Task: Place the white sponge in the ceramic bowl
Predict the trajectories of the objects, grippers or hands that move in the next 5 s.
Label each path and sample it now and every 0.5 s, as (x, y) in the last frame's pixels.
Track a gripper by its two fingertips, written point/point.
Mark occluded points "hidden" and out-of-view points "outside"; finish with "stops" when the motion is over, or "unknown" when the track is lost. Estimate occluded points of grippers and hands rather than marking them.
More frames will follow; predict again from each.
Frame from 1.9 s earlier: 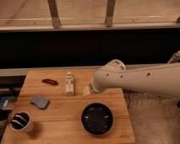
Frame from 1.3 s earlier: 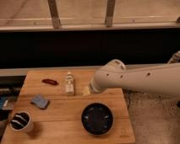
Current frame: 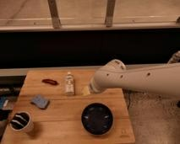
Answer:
pale blue-grey sponge: (40, 102) (40, 102) (40, 102) (40, 102) (40, 102) (40, 102) (40, 102) (40, 102) (41, 102) (44, 104) (45, 105)
robot's right gripper: (84, 95)/(98, 89) (79, 94)/(92, 86) (57, 98)/(69, 86) (42, 101)/(52, 87) (45, 102)/(55, 89) (42, 103)/(50, 91) (37, 102)/(45, 90) (31, 104)/(38, 93) (27, 107)/(35, 96) (30, 110)/(38, 99) (30, 109)/(38, 98)

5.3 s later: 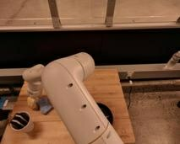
pale blue-grey sponge: (45, 106) (45, 106) (45, 106) (45, 106) (45, 106) (45, 106) (44, 106) (42, 106) (39, 107) hidden hidden
robot's right gripper: (30, 109)/(38, 98) (31, 109)/(39, 98) (31, 109)/(39, 98) (29, 106)/(38, 95) (30, 101)/(39, 89) (36, 101)/(45, 89) (41, 106)/(50, 95) (39, 107)/(48, 96) (35, 107)/(44, 95) (33, 107)/(42, 95) (31, 109)/(40, 97)

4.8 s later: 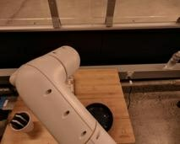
pale blue-grey sponge: hidden hidden hidden hidden hidden (62, 98) (69, 101) (71, 102) (84, 107) (93, 112) (96, 111)
robot's right gripper: (32, 108)/(41, 96) (30, 110)/(38, 98) (34, 108)/(37, 103) (36, 105)/(36, 104) (45, 93)/(45, 92) (60, 92)/(61, 92) (66, 94)/(67, 93) (67, 93)/(68, 92) (82, 96)/(83, 95) (94, 102)/(95, 101) (96, 101)/(98, 100)

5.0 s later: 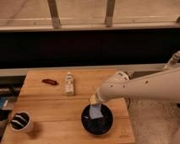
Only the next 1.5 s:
robot's right gripper: (96, 101)/(98, 100) (95, 99)/(97, 98) (89, 105)/(99, 101) (82, 107)/(100, 98)

